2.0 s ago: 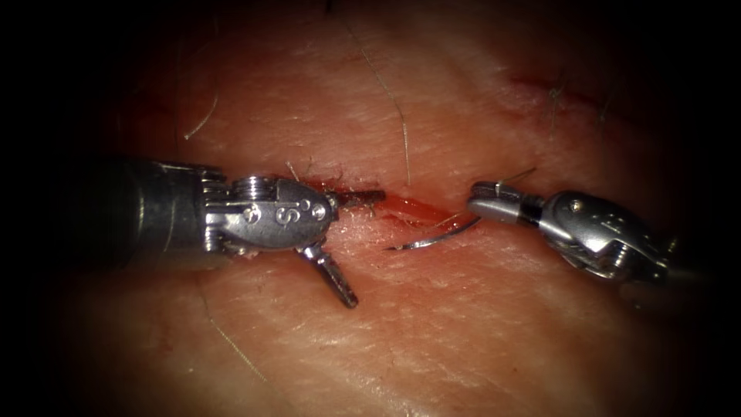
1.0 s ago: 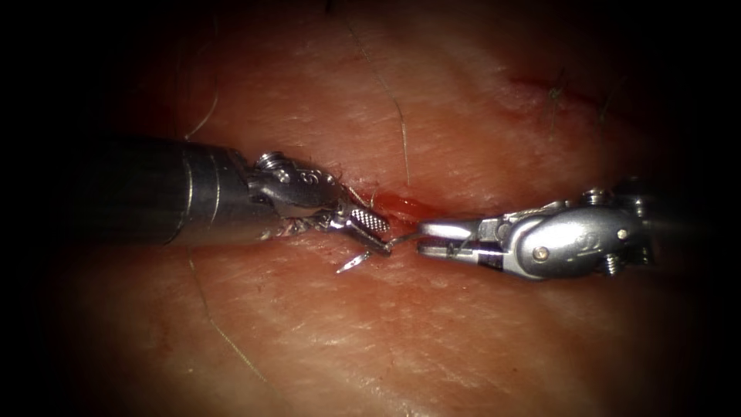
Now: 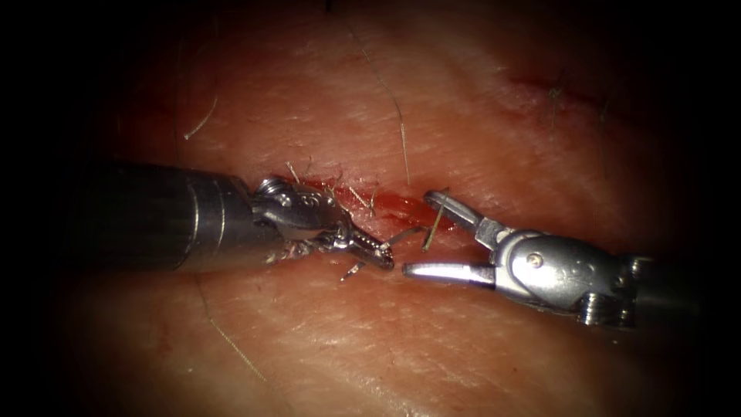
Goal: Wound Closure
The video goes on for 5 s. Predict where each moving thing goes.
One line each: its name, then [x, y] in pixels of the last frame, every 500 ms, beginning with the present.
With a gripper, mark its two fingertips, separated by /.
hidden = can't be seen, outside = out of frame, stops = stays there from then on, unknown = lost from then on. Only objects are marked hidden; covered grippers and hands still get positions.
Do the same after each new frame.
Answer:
curved suture needle: [384, 246] [393, 250] [396, 249] [412, 243] [453, 217] [443, 215] [445, 203] [444, 191] [431, 183] [422, 180] [421, 185]
left gripper: [390, 255]/[391, 268] [397, 261]/[398, 274] [399, 261]/[399, 275] [402, 253]/[404, 270] [383, 225]/[382, 240] [399, 217]/[399, 222] [403, 206]/[403, 213] [405, 197]/[406, 205] [402, 200]/[402, 208] [399, 215]/[398, 223] [389, 236]/[388, 245]
right gripper: [428, 196]/[404, 270] [423, 195]/[389, 258] [425, 205]/[399, 248] [425, 214]/[416, 231] [463, 182]/[456, 199] [447, 184]/[440, 204] [448, 171]/[441, 189] [445, 158]/[438, 176] [430, 151]/[424, 167] [423, 144]/[418, 160] [420, 153]/[415, 169]

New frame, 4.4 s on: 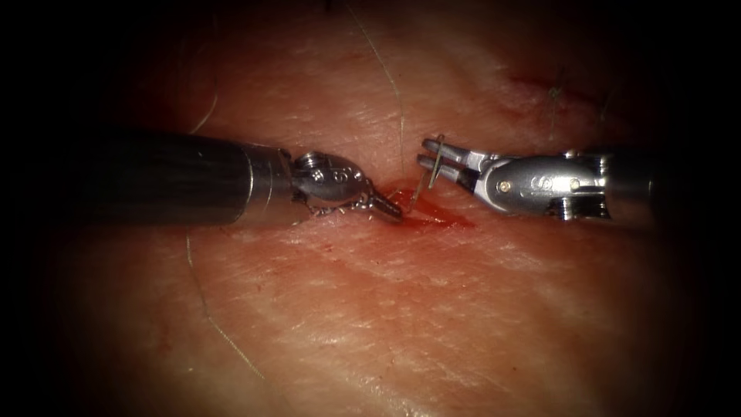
curved suture needle: [423, 180] [422, 184] [421, 188] [418, 193] [420, 198] [416, 203] [410, 209] [407, 213] [404, 216] stops
left gripper: [401, 211]/[399, 219] [391, 232]/[390, 241] [381, 253]/[380, 262] [374, 261]/[372, 271] [372, 261]/[370, 270] [371, 261]/[369, 271] [371, 262]/[369, 272] [372, 264]/[370, 273] stops
right gripper: [424, 142]/[418, 159] [421, 151]/[416, 167] [418, 160]/[413, 176] [416, 168]/[410, 184] [416, 170]/[411, 186] [411, 174]/[406, 191] [405, 177]/[400, 194] [400, 178]/[395, 196] [396, 177]/[391, 195] [395, 170]/[390, 186] [395, 171]/[391, 185]

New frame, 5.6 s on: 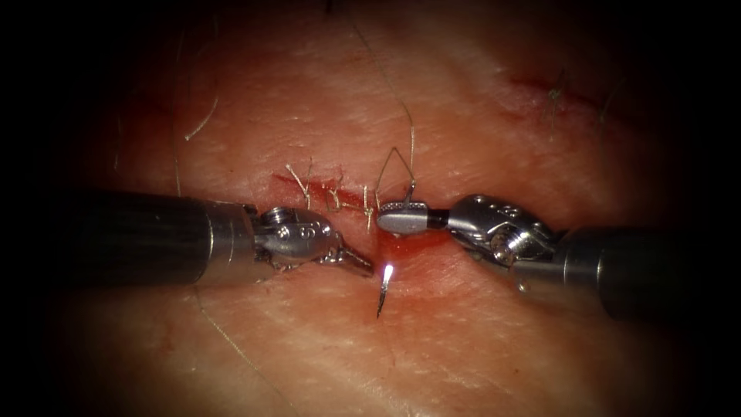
curved suture needle: [394, 250] [398, 244] [395, 243] [410, 214] [413, 205] [413, 204] [408, 236] [398, 290] [382, 210] [361, 125] [326, 151]
thin suture thread: [197, 261] [197, 261] [197, 261] [197, 256] [197, 255] [197, 255] [197, 249] [197, 239] [206, 232] [218, 222] [235, 205]
left gripper: [373, 268]/[370, 276] [373, 270]/[370, 277] [367, 253]/[365, 262] [379, 234]/[375, 260] [395, 229]/[388, 263] [411, 228]/[402, 266] [415, 263]/[406, 297] [411, 322]/[402, 345] [397, 240]/[391, 263] [376, 153]/[372, 179] [333, 189]/[330, 215]
right gripper: [381, 208]/[380, 220] [384, 210]/[383, 220] [407, 202]/[410, 236] [464, 192]/[469, 228] [469, 198]/[473, 233] [458, 207]/[460, 243] [452, 214]/[453, 251] [448, 220]/[450, 257] [454, 222]/[451, 268] [458, 222]/[447, 275] [437, 212]/[419, 266]

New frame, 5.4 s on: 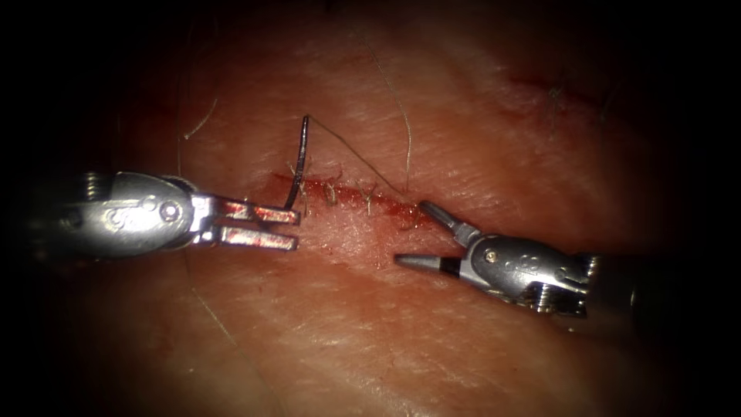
curved suture needle: [298, 173] [273, 183] [281, 199] [306, 223] [283, 222] [249, 210] [235, 203] [241, 202] [242, 198] [236, 195] [221, 188]
thin suture thread: [249, 191] [249, 191] [259, 186] [310, 169] [357, 172] [373, 165] [370, 160] [374, 160] [400, 180] [425, 260] [424, 259]
left gripper: [299, 218]/[296, 243] [272, 227]/[271, 254] [281, 243]/[279, 269] [304, 271]/[303, 293] [258, 268]/[257, 289] [215, 253]/[213, 274] [201, 243]/[199, 265] [207, 243]/[206, 265] [210, 240]/[208, 261] [203, 235]/[202, 256] [188, 227]/[186, 247]
right gripper: [420, 205]/[396, 259] [416, 202]/[395, 247] [407, 224]/[404, 233] [452, 291]/[447, 301] [410, 374]/[397, 384] [421, 333]/[402, 378] [420, 235]/[399, 296] [420, 228]/[408, 260] [486, 311]/[481, 320] outside outside

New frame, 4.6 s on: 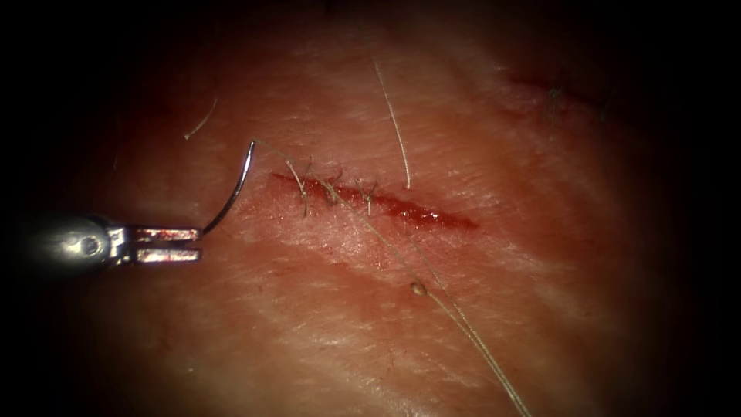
curved suture needle: [235, 195] [218, 186] [163, 178] [156, 176] [168, 180] [174, 186] [187, 202] [196, 211] [176, 204] [63, 180] [88, 200]
thin suture thread: [428, 278] [423, 255] [374, 149] [365, 127] [369, 127] [380, 132] [428, 170] [457, 197] [486, 185] [440, 168] [450, 176]
left gripper: [201, 234]/[200, 255] [184, 225]/[183, 246] [126, 213]/[125, 234] [120, 213]/[119, 234] [130, 217]/[130, 239] [135, 224]/[134, 245] [143, 240]/[141, 262] [147, 251]/[146, 275] [127, 240]/[126, 262] outside [36, 237]/[35, 259]
right gripper: outside outside [573, 375]/[553, 415] [480, 269]/[460, 325] [421, 215]/[400, 273] [408, 242]/[402, 262] [496, 347]/[493, 358] outside outside [578, 353]/[556, 415] [446, 239]/[425, 297]

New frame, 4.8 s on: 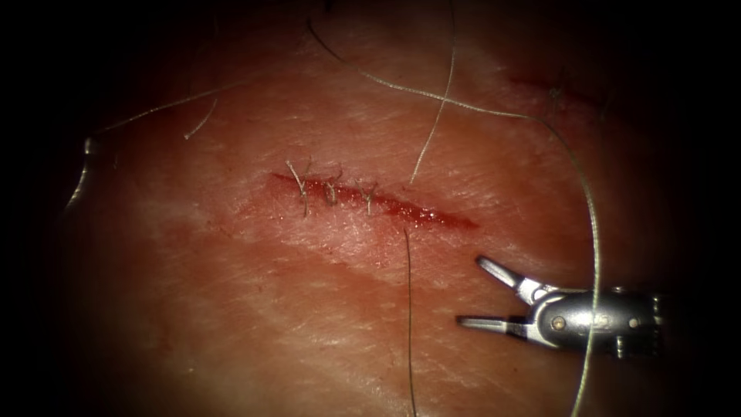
curved suture needle: [78, 192] [103, 211] [147, 259] [164, 292] [181, 324] hidden hidden hidden hidden hidden hidden
thin suture thread: [446, 174] [457, 180] [469, 220] [446, 249] [423, 278] [360, 329] [320, 342] [303, 342] [301, 342] stops
left gripper: [25, 225]/[25, 246] [52, 255]/[50, 278] [103, 294]/[102, 314] [116, 325]/[115, 343] [130, 356]/[127, 372] outside outside outside [125, 173]/[116, 300] [265, 256]/[269, 346] [253, 319]/[254, 360]
right gripper: [478, 261]/[457, 320] [397, 207]/[377, 263] [417, 264]/[413, 275] [436, 286]/[424, 321] [455, 308]/[435, 368] [513, 318]/[491, 376] [525, 320]/[502, 377] [513, 319]/[490, 376] [501, 314]/[478, 373] [492, 302]/[468, 363] [484, 303]/[459, 365]

